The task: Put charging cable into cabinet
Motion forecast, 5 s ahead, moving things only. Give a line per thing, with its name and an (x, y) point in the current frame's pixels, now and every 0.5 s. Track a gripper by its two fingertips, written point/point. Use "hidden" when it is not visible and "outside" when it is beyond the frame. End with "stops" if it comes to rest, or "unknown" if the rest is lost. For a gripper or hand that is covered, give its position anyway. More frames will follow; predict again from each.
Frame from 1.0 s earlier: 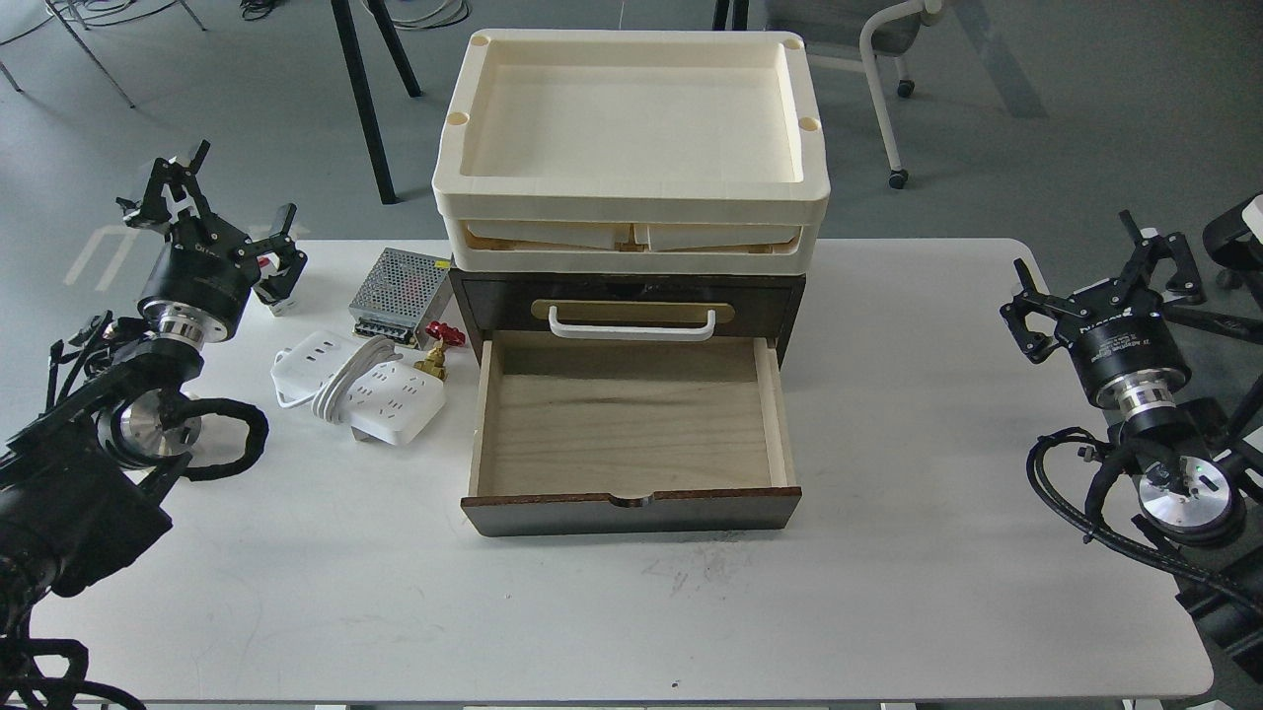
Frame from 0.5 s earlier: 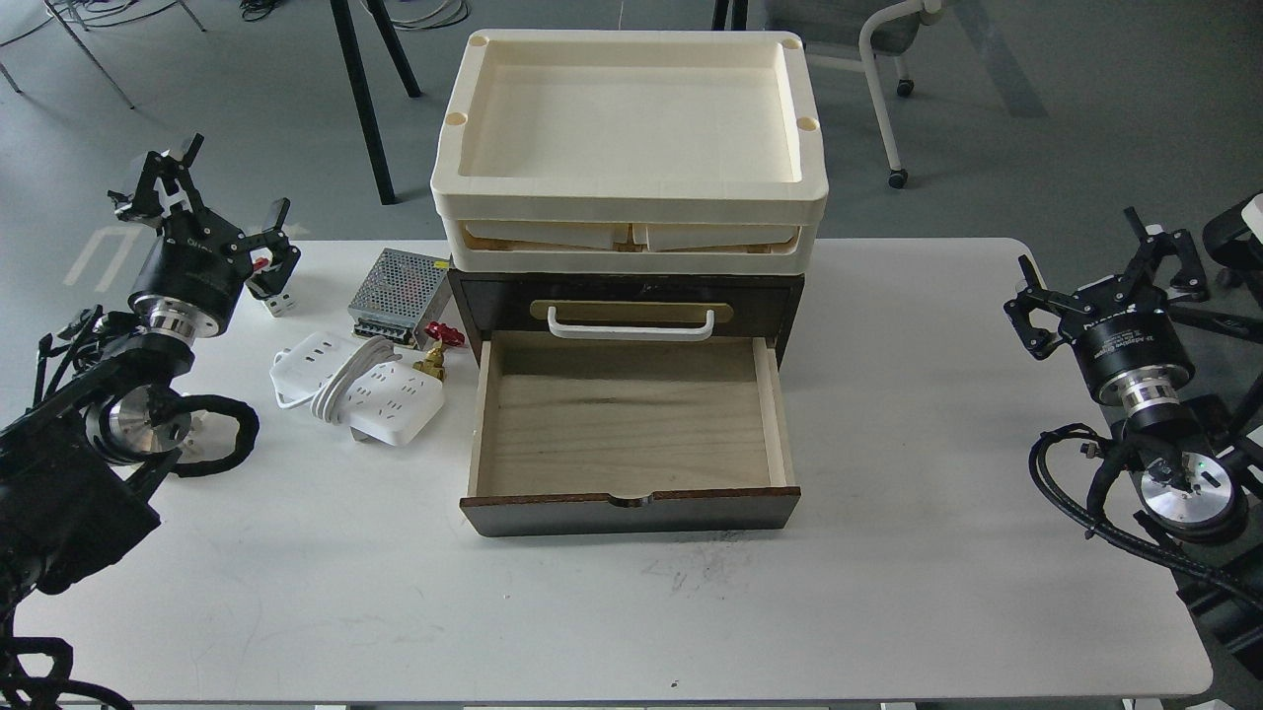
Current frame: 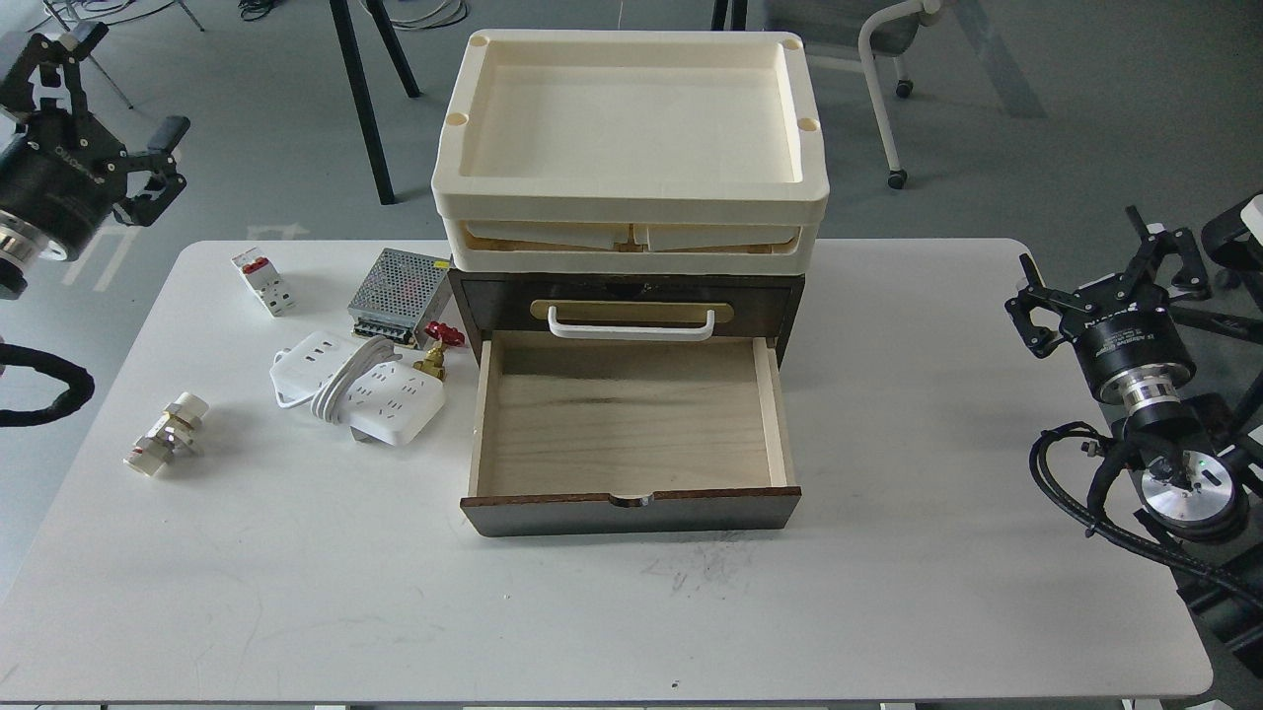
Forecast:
white power strip with coiled cable: (359, 385) (359, 385) (359, 385) (359, 385) (355, 379) (276, 333) (231, 147) (524, 218) (594, 446) (594, 440) (619, 421)
robot's left gripper: (110, 40)/(189, 126) (307, 105)/(265, 130) (385, 350)/(335, 301) (386, 358)/(363, 340) (374, 352)/(368, 348) (302, 313)/(296, 309) (194, 104)/(186, 100) (527, 148)/(523, 138) (609, 409)/(605, 401) (606, 404)/(602, 395) (631, 382)/(626, 373)

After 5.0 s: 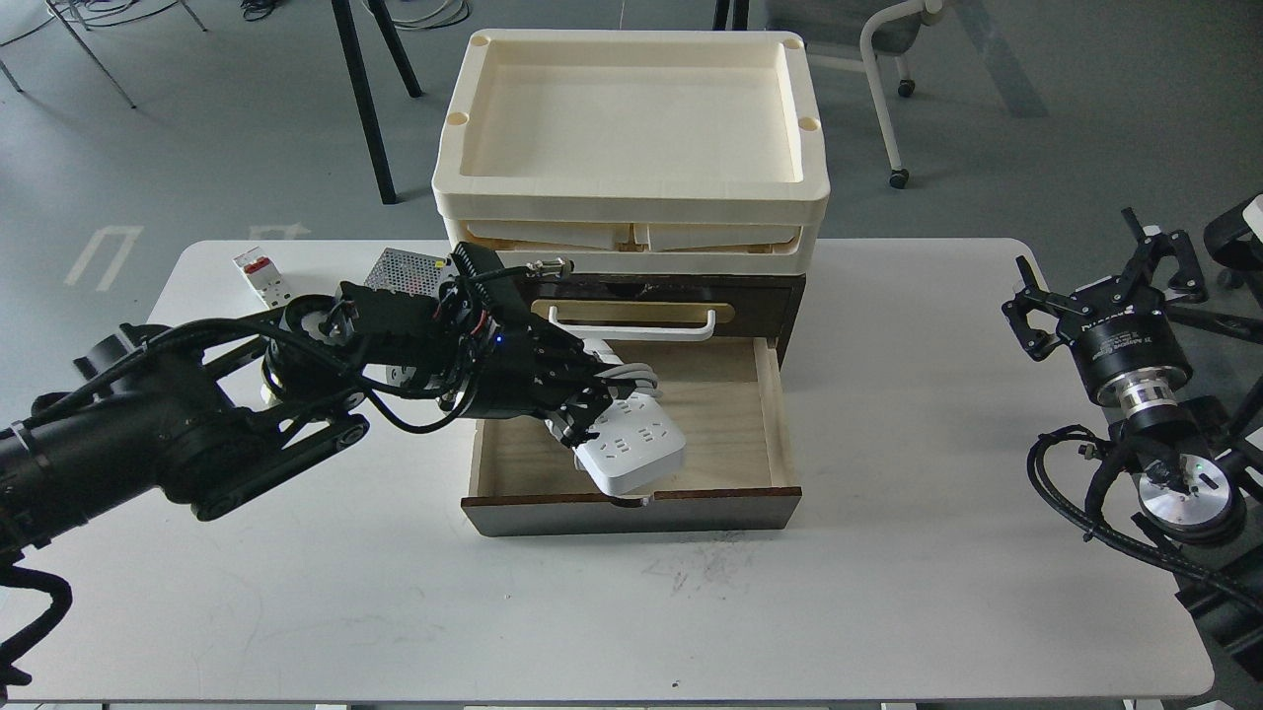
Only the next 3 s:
robot's left gripper: (630, 381)/(625, 373) (638, 375)/(631, 365) (636, 376)/(614, 348) (717, 388)/(675, 327) outside outside (125, 131)/(228, 176)

